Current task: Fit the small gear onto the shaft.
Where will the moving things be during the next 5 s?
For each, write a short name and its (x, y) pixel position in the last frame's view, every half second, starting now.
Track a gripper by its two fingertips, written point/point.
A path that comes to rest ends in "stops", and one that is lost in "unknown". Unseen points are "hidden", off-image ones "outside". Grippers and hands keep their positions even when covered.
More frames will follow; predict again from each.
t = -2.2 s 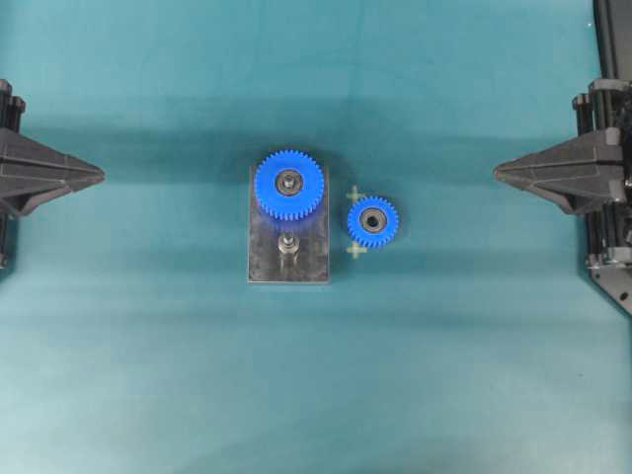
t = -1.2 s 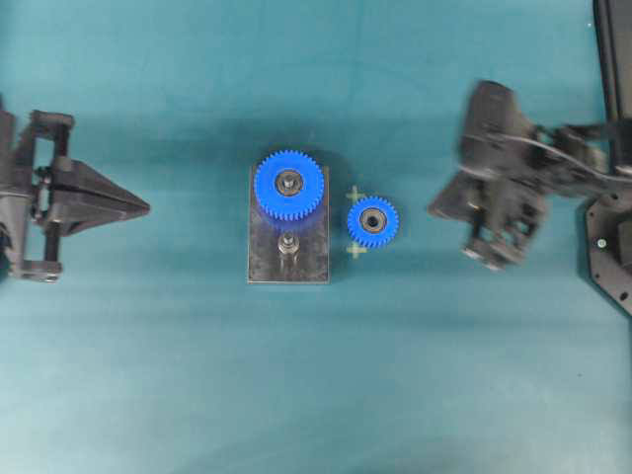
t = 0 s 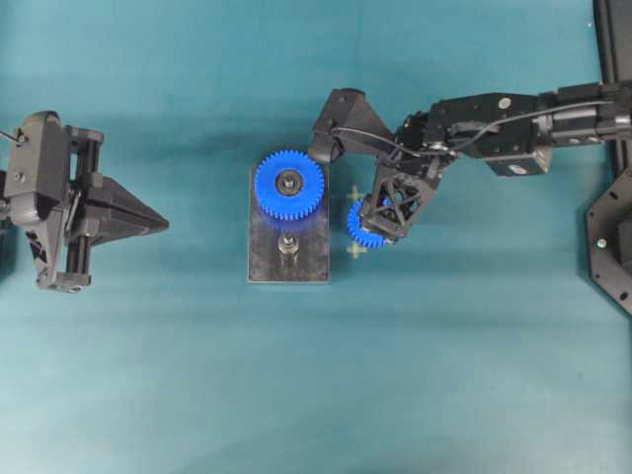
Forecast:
small blue gear: (372, 221) (374, 220) (349, 224) (307, 231) (290, 236) stops
robot's right gripper: (371, 227)/(393, 181) (372, 221)/(390, 185) (367, 214)/(377, 195) (301, 225)/(310, 203) (289, 233)/(297, 211) (288, 233)/(296, 211) (285, 241)/(300, 204) (286, 219)/(288, 213) (274, 219)/(274, 219) (310, 212)/(310, 212) (310, 235)/(310, 235)

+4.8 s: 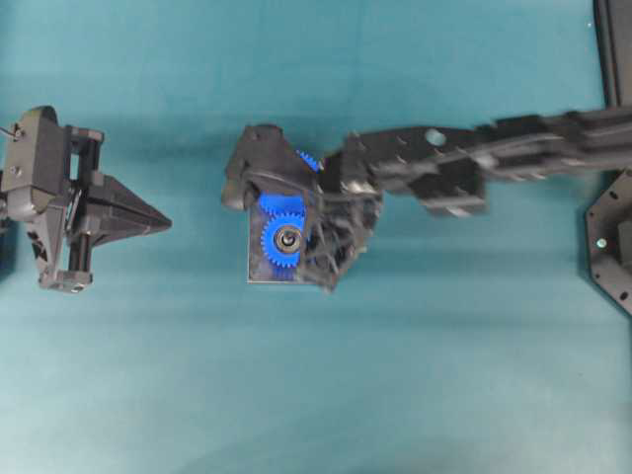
robot's left gripper: (181, 227)/(181, 229) (181, 227)/(181, 229) (180, 228)/(180, 230) (181, 227)/(180, 229) (181, 227)/(180, 229) (181, 227)/(181, 230) (181, 227)/(181, 230) (181, 227)/(181, 230) (181, 227)/(181, 230) (185, 224)/(185, 227) (194, 224)/(194, 226)
robot's right gripper: (328, 243)/(328, 243) (278, 220)/(278, 220) (305, 222)/(305, 222) (302, 239)/(302, 239) (278, 213)/(278, 213) (333, 248)/(333, 248) (289, 220)/(289, 220) (295, 216)/(295, 216) (353, 263)/(353, 263) (341, 232)/(341, 232) (338, 223)/(338, 223)

